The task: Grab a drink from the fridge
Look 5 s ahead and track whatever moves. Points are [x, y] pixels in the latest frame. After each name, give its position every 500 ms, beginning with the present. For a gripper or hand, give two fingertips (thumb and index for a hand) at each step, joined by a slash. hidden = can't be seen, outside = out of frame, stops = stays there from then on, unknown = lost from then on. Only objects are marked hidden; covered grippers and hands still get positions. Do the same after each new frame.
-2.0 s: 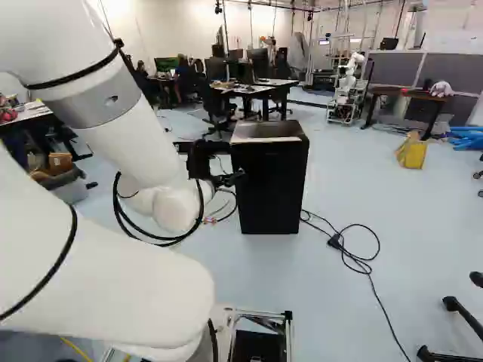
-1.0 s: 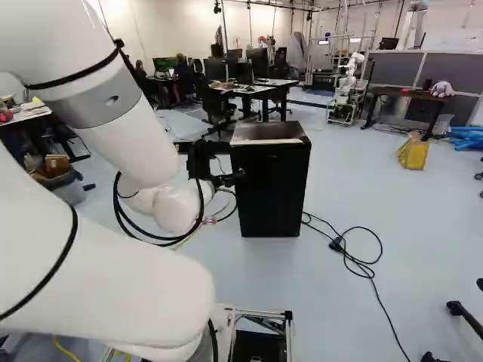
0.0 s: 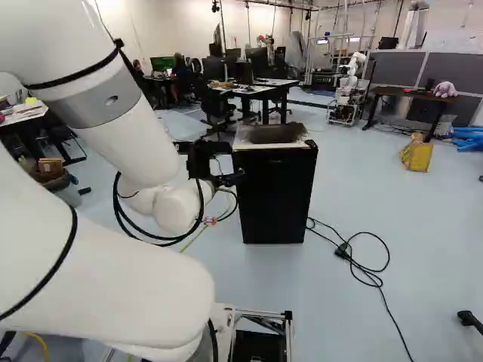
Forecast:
black mini fridge door: [275, 196] [277, 199] [279, 202] [282, 206] stops

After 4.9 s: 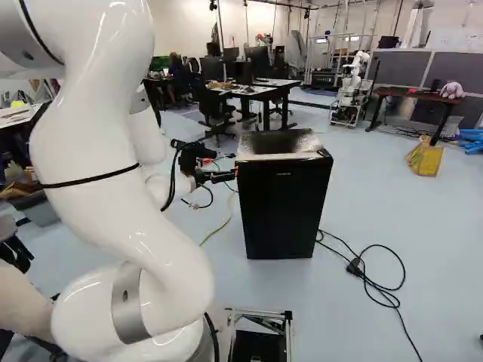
black gripper with orange fingertips: [211, 160]/[238, 170] [213, 160]/[237, 173] [215, 161]/[236, 174] [218, 159]/[235, 174] [220, 159]/[237, 174] [223, 160]/[240, 176] [228, 163]/[242, 180] [229, 164]/[243, 180] [230, 164]/[244, 179] [234, 164]/[247, 179] [237, 164]/[250, 180]

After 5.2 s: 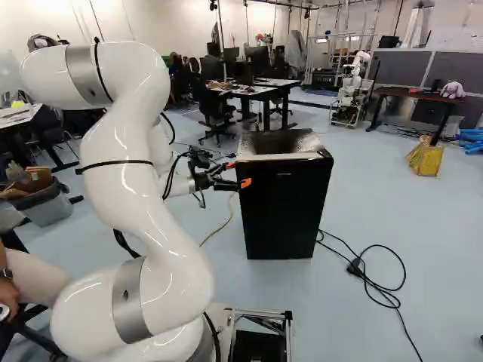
black mini fridge door: [283, 208] [284, 211] [284, 214] [285, 216] [285, 217] [287, 221] [289, 227] [296, 234] [304, 238] [315, 241] [327, 243]
black gripper with orange fingertips: [238, 164]/[251, 180] [239, 167]/[253, 183] [240, 170]/[254, 186] [241, 173]/[255, 189] [241, 177]/[258, 195] [250, 181]/[264, 202] [261, 189]/[272, 211] [277, 198]/[283, 226] [296, 209]/[294, 241] [318, 216]/[308, 251] [340, 221]/[323, 256]

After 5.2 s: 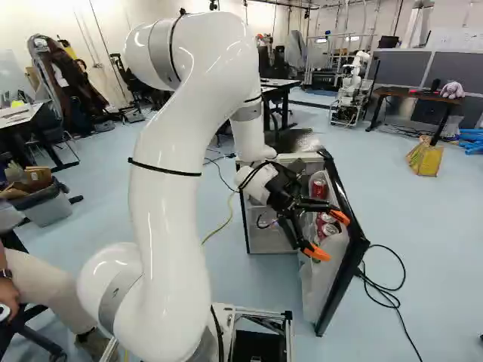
black mini fridge door: [331, 244] [344, 245] [349, 245] stops
black gripper with orange fingertips: [349, 222]/[330, 259] [375, 227]/[349, 262] [383, 232]/[356, 266] [377, 222]/[368, 260] [364, 215]/[370, 255] [344, 214]/[357, 251] [323, 212]/[344, 247] [299, 202]/[325, 227] [286, 187]/[312, 205] [284, 179]/[310, 193] [285, 177]/[310, 189]

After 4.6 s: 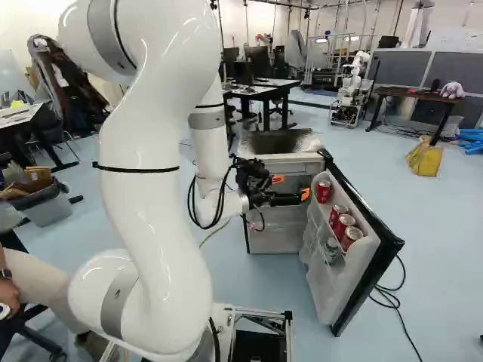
silver game controller: [2, 311] [2, 311] [1, 311] [2, 312] [3, 315] [4, 318] [11, 323] [17, 322] stops
black gripper with orange fingertips: [285, 178]/[309, 192] [285, 177]/[310, 188] [283, 178]/[310, 188] [276, 184]/[305, 193] [271, 188]/[300, 197] [266, 192]/[295, 202] [274, 196]/[304, 208] [285, 198]/[312, 213] [294, 201]/[319, 219] [301, 205]/[324, 225] [304, 207]/[324, 229]
human hand on the left: outside outside outside outside outside outside [1, 332]/[17, 339] [6, 325]/[24, 333] [8, 323]/[23, 335] stops
human hand on the right: [0, 308]/[10, 319] [0, 308]/[9, 320] [0, 308]/[8, 321] [0, 308]/[9, 321] [0, 310]/[12, 323] [0, 312]/[16, 325] [3, 316]/[28, 323] [13, 314]/[39, 318] [17, 314]/[43, 317] stops

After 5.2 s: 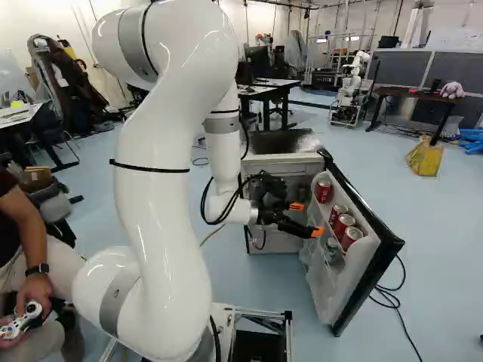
black gripper with orange fingertips: [304, 207]/[324, 230] [304, 200]/[324, 221] [307, 197]/[324, 219] [308, 195]/[324, 222] [311, 195]/[325, 222] [312, 195]/[326, 220] [313, 196]/[326, 218] [315, 196]/[326, 216] [316, 197]/[326, 216] [317, 197]/[327, 216] [323, 199]/[333, 219]
human hand on the right: [19, 314]/[45, 317] [17, 314]/[46, 316] [26, 310]/[45, 318] [18, 313]/[46, 319] [19, 312]/[46, 319] [27, 306]/[46, 321] [28, 307]/[46, 321] [23, 309]/[46, 320] [14, 313]/[46, 319] stops

